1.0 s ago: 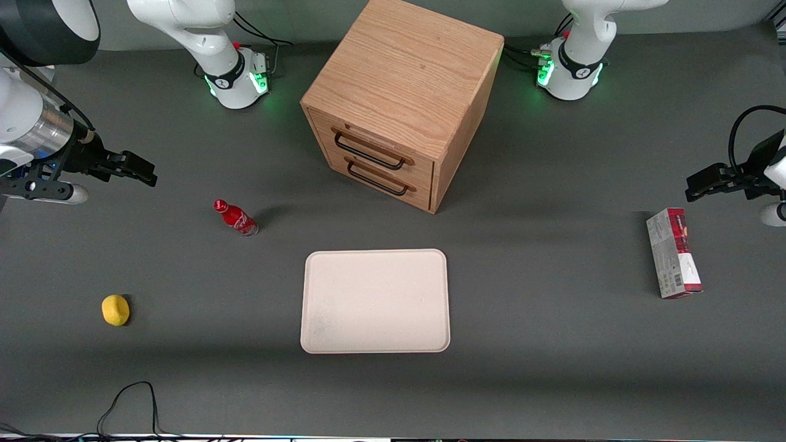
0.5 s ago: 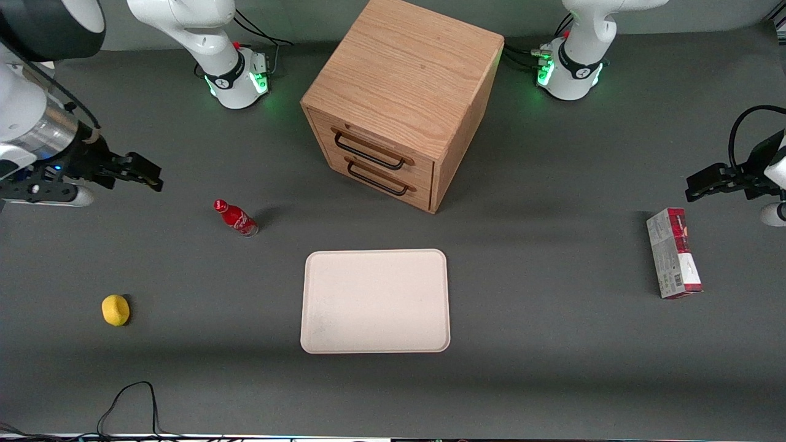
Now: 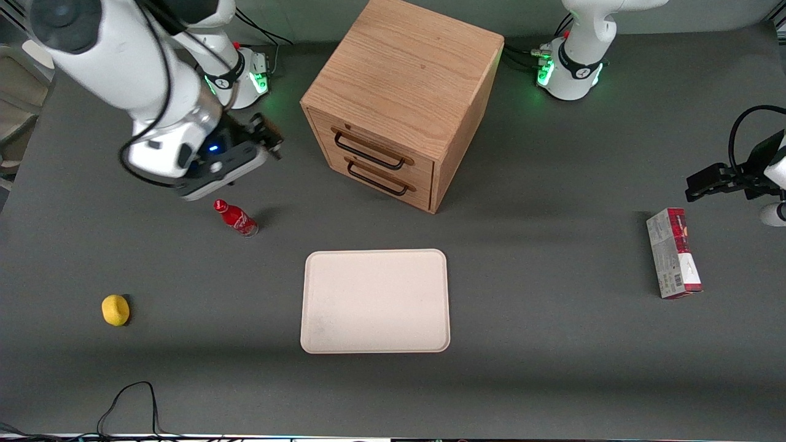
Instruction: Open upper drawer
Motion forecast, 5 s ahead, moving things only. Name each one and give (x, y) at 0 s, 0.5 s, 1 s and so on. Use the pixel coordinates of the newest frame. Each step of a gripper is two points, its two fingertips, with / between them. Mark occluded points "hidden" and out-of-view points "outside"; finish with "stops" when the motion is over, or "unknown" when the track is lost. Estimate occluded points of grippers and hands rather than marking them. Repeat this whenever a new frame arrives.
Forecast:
upper wooden drawer with black handle: (395, 108) (395, 108) (395, 108) (395, 108) (393, 113) (387, 125) (376, 143) (363, 165) (356, 176) (349, 186) (344, 194)
gripper: (231, 181)/(274, 158) (303, 157)/(330, 119) (334, 175)/(353, 138) (341, 184)/(358, 149) (344, 187)/(361, 153) (342, 210)/(358, 176) (327, 233)/(344, 199) (302, 256)/(323, 223) (282, 274)/(304, 241) (251, 291)/(278, 256) (135, 276)/(174, 247)

